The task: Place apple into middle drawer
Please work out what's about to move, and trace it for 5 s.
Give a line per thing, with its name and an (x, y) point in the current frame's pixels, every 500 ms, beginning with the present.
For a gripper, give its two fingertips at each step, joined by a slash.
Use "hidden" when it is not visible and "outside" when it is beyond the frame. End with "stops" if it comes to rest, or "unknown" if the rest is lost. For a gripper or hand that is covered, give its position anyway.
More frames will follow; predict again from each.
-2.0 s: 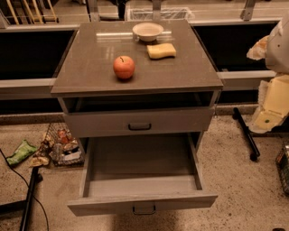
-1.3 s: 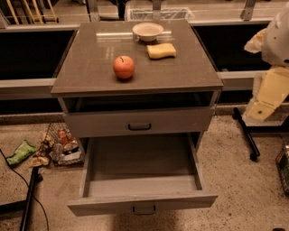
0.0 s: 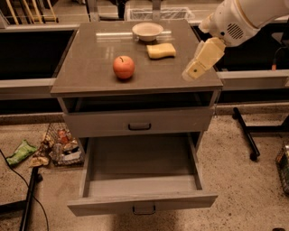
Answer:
robot gripper: (185, 78)/(199, 28) (163, 76)/(182, 34) (144, 73)/(166, 38) (130, 73)/(154, 42) (121, 75)/(144, 47) (115, 77)/(137, 50) (112, 78)/(133, 52) (114, 75)/(121, 59) (115, 74)/(121, 57) (117, 76)/(122, 56) (118, 80)/(123, 61)

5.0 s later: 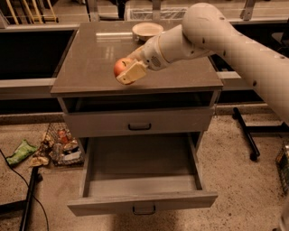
red apple: (126, 71) (136, 87) (148, 111) (157, 131) (159, 137) (156, 142) (150, 155) (150, 161) (150, 165) (150, 168) (150, 170)
robot gripper: (118, 80)/(123, 61) (128, 98)/(133, 77) (140, 122)/(145, 101) (148, 140)/(154, 121) (151, 146)/(157, 127) (147, 149)/(154, 133) (140, 159)/(149, 148) (141, 165)/(149, 155) (141, 168)/(149, 159) (141, 170)/(149, 163) (142, 171)/(149, 164)

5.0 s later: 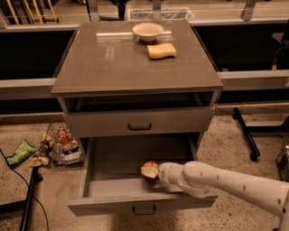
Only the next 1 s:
robot gripper: (142, 171)/(149, 164) (141, 171)/(153, 165) (140, 172)/(157, 166)

